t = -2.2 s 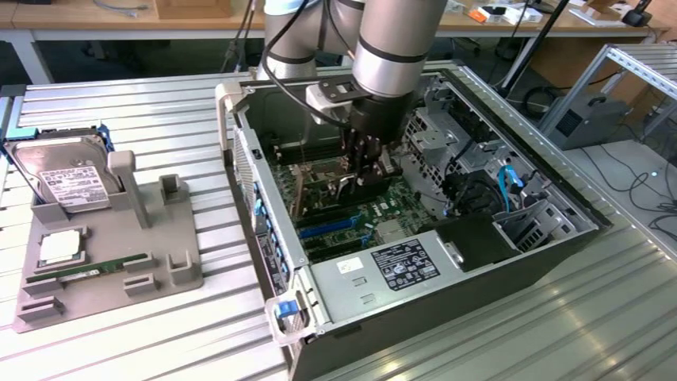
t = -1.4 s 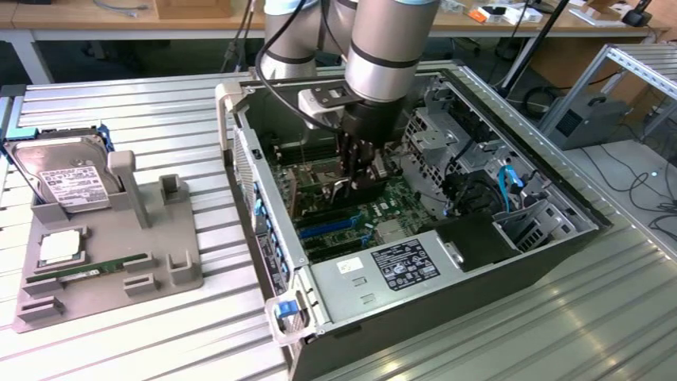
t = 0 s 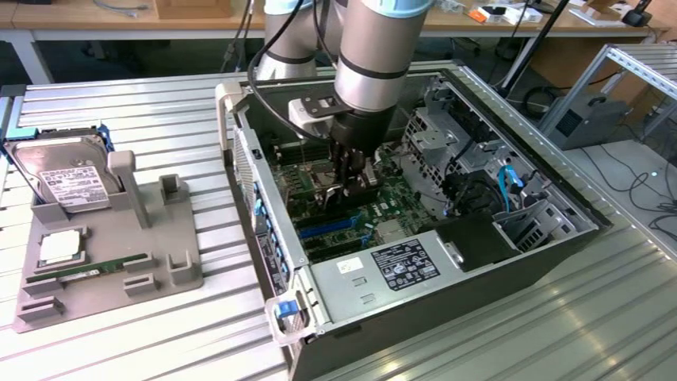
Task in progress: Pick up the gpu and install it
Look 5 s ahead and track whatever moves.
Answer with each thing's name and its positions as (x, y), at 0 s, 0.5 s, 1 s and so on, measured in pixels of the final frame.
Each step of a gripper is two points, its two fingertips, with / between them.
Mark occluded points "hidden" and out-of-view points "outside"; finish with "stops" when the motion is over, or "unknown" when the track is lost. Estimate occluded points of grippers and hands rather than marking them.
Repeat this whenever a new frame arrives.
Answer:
gripper: (395, 186)/(399, 194) (394, 189)/(398, 197) (394, 193)/(398, 201) (394, 195)/(399, 204) (392, 196)/(397, 205) stops

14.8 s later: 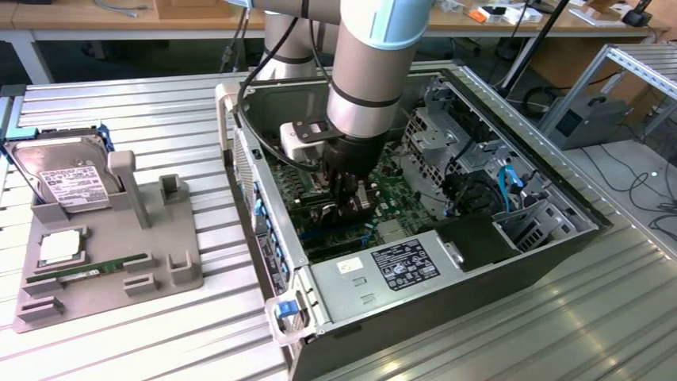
gripper: (389, 205)/(393, 213) (388, 202)/(394, 216) (388, 199)/(395, 214) (392, 177)/(400, 192) (394, 172)/(395, 174) (380, 175)/(380, 175) (385, 174)/(385, 174) (399, 173)/(400, 174) (418, 173)/(418, 173) (434, 171)/(434, 172) (434, 171)/(434, 172)

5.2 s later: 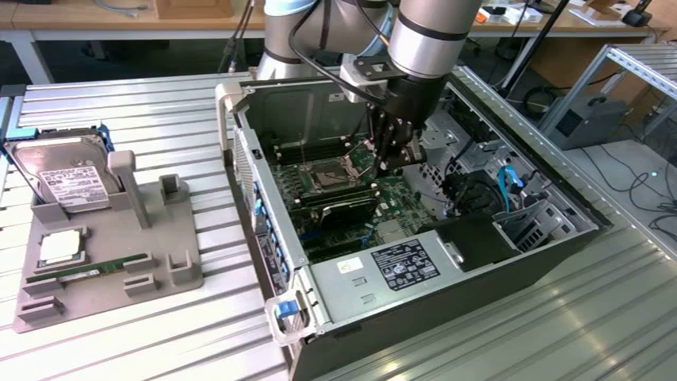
gripper: (434, 171)/(434, 172) (416, 175)/(416, 175) (403, 182)/(403, 182) (395, 185)/(396, 185) (386, 188)/(386, 188) (381, 191)/(381, 191) (376, 194)/(376, 194) (373, 195)/(373, 195) (371, 197)/(371, 197) stops

